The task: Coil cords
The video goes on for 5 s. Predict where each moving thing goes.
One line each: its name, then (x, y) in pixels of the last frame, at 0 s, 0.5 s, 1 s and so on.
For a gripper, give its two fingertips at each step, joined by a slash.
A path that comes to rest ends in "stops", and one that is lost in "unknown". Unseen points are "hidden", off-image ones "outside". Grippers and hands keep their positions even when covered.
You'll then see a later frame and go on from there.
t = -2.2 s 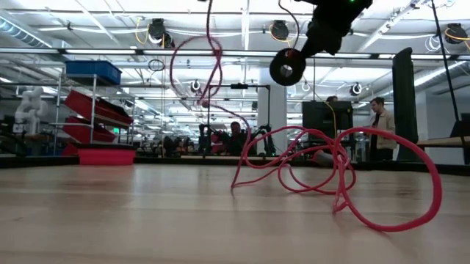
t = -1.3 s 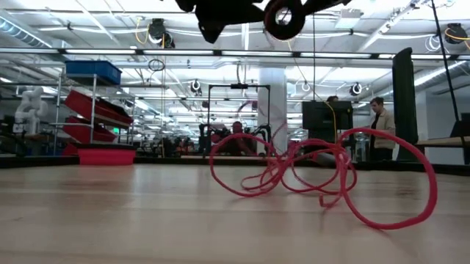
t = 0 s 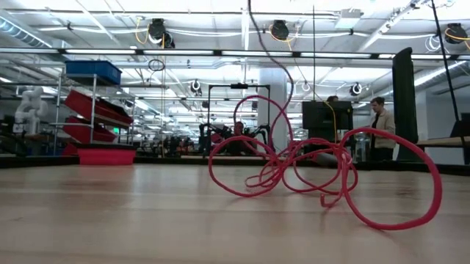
red cord: (310, 155) (326, 160) (337, 162) (327, 157) (323, 157) (322, 157) (322, 157) (322, 157) (321, 157) (319, 156) (314, 156)
robot's right gripper: outside outside outside outside outside outside outside outside outside (290, 9)/(286, 17) (264, 26)/(258, 38)

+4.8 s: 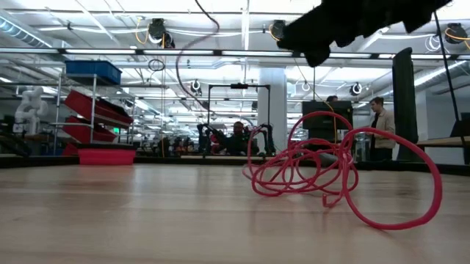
red cord: (315, 156) (312, 156) (310, 156) (310, 157) (310, 158) (310, 159) (312, 159) (318, 158) (329, 157) (342, 157) (355, 157)
robot's right gripper: (284, 29)/(277, 41) (226, 17)/(220, 32) (192, 14)/(184, 31) (196, 37)/(190, 52) (197, 57)/(197, 57) (203, 58)/(201, 62) (204, 65)/(201, 70) (223, 75)/(223, 75) (284, 48)/(284, 48) outside outside

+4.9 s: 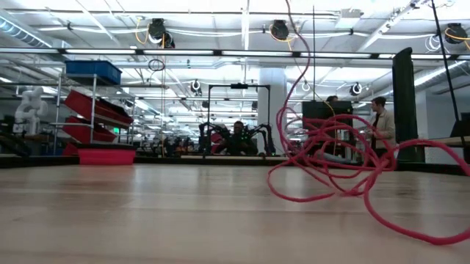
red cord: (355, 157) (351, 157) (351, 156) (354, 156) (361, 154) (373, 141) (386, 122) (364, 136) (392, 145) (396, 154) (383, 158)

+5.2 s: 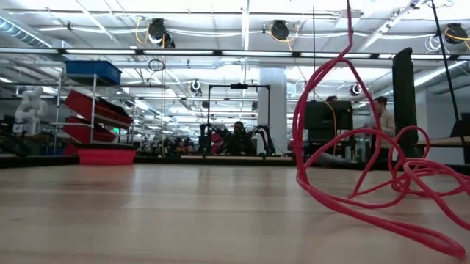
red cord: (377, 160) (382, 155) (390, 131) (398, 106) (402, 85) (391, 80) (394, 113) (379, 143) (333, 157) (286, 170) (285, 171)

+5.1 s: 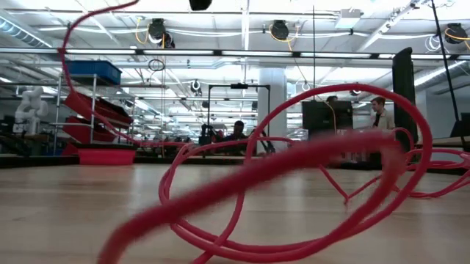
red cord: (285, 171) (284, 168) (283, 166) (298, 168) (312, 169) (316, 168) (317, 166) (317, 165) stops

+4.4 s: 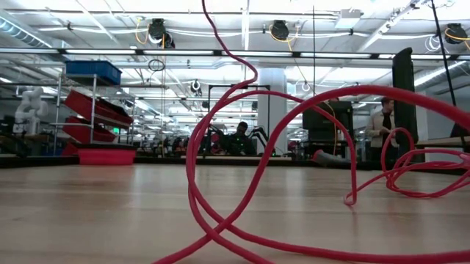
red cord: (314, 164) (313, 164) (312, 164) (312, 163) (312, 162) (308, 163) (305, 164) (307, 163) (311, 164) (320, 156) (324, 150)

